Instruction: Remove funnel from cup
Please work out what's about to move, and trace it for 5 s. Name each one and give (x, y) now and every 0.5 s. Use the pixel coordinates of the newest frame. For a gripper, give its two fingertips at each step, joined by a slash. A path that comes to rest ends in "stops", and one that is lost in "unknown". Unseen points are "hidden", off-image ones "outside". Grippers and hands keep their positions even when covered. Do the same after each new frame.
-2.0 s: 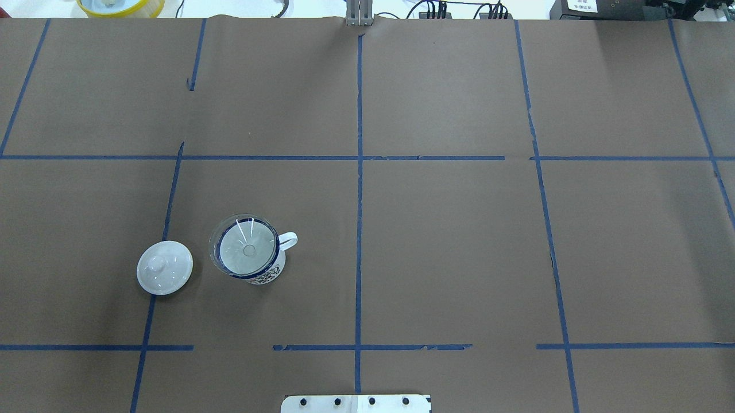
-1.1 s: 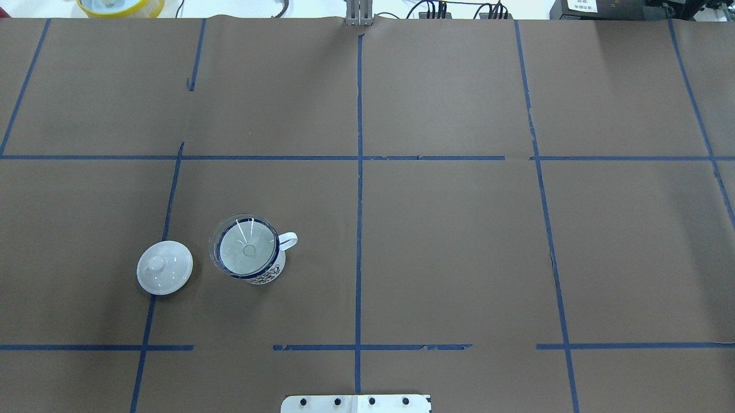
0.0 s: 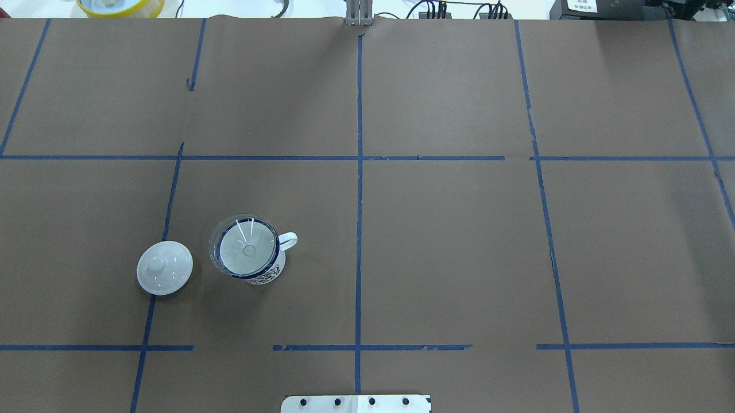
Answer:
clear funnel: (245, 245) (245, 245) (245, 245) (245, 245) (245, 245) (245, 245) (245, 246) (245, 246) (244, 249) (244, 237) (240, 196)
robot's left gripper: outside (90, 151)/(137, 122) (183, 195)/(226, 163) (225, 224)/(262, 193) (238, 242)/(271, 213) (248, 241)/(271, 221) (251, 237)/(272, 218) (253, 237)/(272, 221) (261, 234)/(268, 227) (269, 214)/(271, 213) (260, 166)/(262, 165)

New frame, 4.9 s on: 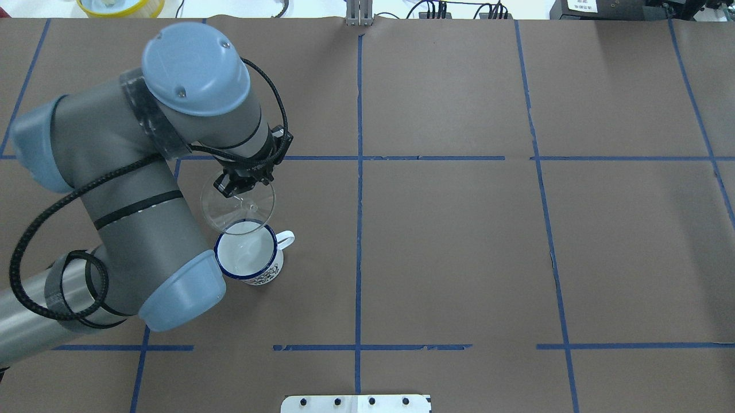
clear funnel: (239, 206) (245, 158) (252, 110) (245, 89) (239, 101) (247, 117) (249, 120) (248, 120) (248, 120) (245, 119) (243, 117)
robot's left gripper: (264, 180)/(266, 179) (258, 117)/(260, 115) (266, 75)/(266, 73) (249, 59)/(249, 57) (235, 72)/(236, 71) (246, 93)/(247, 91) (249, 99)/(249, 98) (249, 99)/(249, 97) (240, 114)/(252, 86) (204, 142)/(235, 115) (127, 177)/(170, 153)

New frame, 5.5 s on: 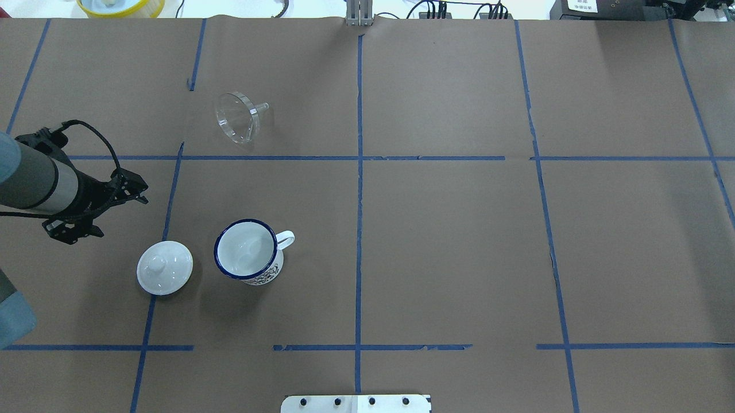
white lid with knob: (164, 267) (164, 267) (164, 267) (165, 268) (175, 255) (188, 247) (207, 247) (227, 248) (241, 250) stops
robot's left gripper: (103, 232)/(144, 203) (127, 265)/(165, 235) (139, 276)/(171, 250) (153, 271)/(167, 260) (153, 262)/(168, 249) (181, 245)/(197, 232) (211, 238)/(227, 225) (222, 244)/(237, 231) (229, 250)/(244, 237) stops

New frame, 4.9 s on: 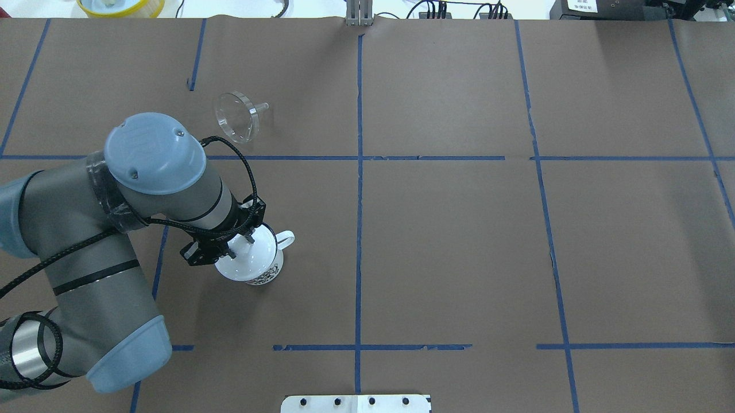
robot's left gripper: (233, 252)/(248, 240) (234, 251)/(249, 239) (234, 250)/(250, 238) (222, 256)/(257, 229) (175, 206)/(224, 183) (35, 137)/(92, 129) outside outside outside stops

